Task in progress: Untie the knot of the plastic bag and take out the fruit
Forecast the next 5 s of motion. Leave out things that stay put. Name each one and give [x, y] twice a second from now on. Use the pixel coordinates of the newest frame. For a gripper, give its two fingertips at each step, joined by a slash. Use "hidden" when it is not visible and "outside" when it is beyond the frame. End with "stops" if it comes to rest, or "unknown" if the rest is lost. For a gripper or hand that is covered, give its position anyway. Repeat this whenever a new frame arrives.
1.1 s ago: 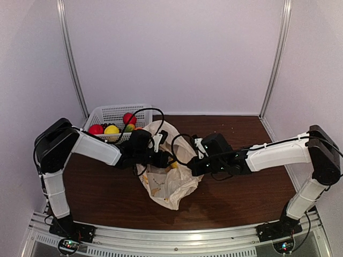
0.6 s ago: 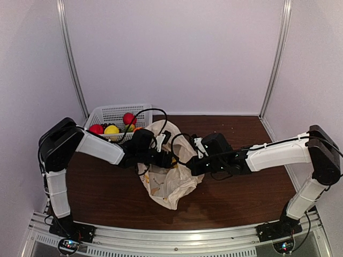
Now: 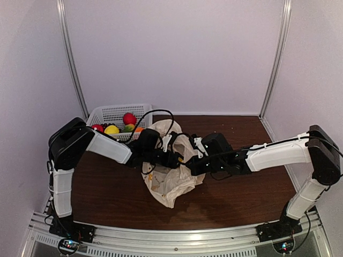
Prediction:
yellow lemon: [177, 160] [177, 160] [171, 157] [165, 154] [158, 147] [146, 129] [120, 105] [118, 115] [122, 119] [124, 128] [127, 128]
cream plastic bag: [171, 164] [171, 164] [169, 165] [167, 166] [164, 168] stops
robot's left gripper: [177, 158]/[186, 162] [179, 158]/[186, 160] [165, 149]/[172, 151] [155, 148]/[162, 150] [147, 140]/[153, 142] [139, 119]/[145, 120] [110, 99]/[117, 98] [111, 110]/[118, 108] [116, 114]/[122, 113] [114, 114]/[125, 112] [111, 110]/[122, 108]
robot's right gripper: [187, 165]/[187, 165] [187, 165]/[187, 165] [187, 163]/[187, 163] [188, 164]/[188, 164] [188, 163]/[188, 163] [189, 160]/[189, 160] [191, 161]/[191, 161] [191, 161]/[191, 161] [191, 162]/[191, 162] [191, 162]/[191, 162] [188, 162]/[195, 161]

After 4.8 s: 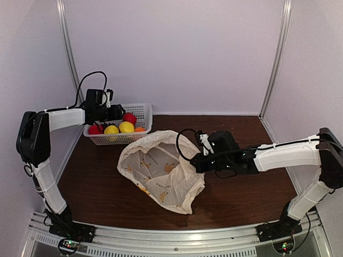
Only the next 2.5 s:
robot's left gripper: [114, 114]/[125, 112] [104, 112]/[117, 109] [93, 121]/[109, 117] [70, 123]/[88, 119] [61, 126]/[79, 124] [62, 127]/[80, 126]
robot's right gripper: [191, 162]/[192, 162] [184, 162]/[199, 158] [202, 137]/[221, 136] [244, 133]/[262, 137] [261, 127]/[280, 131] [261, 129]/[281, 132]

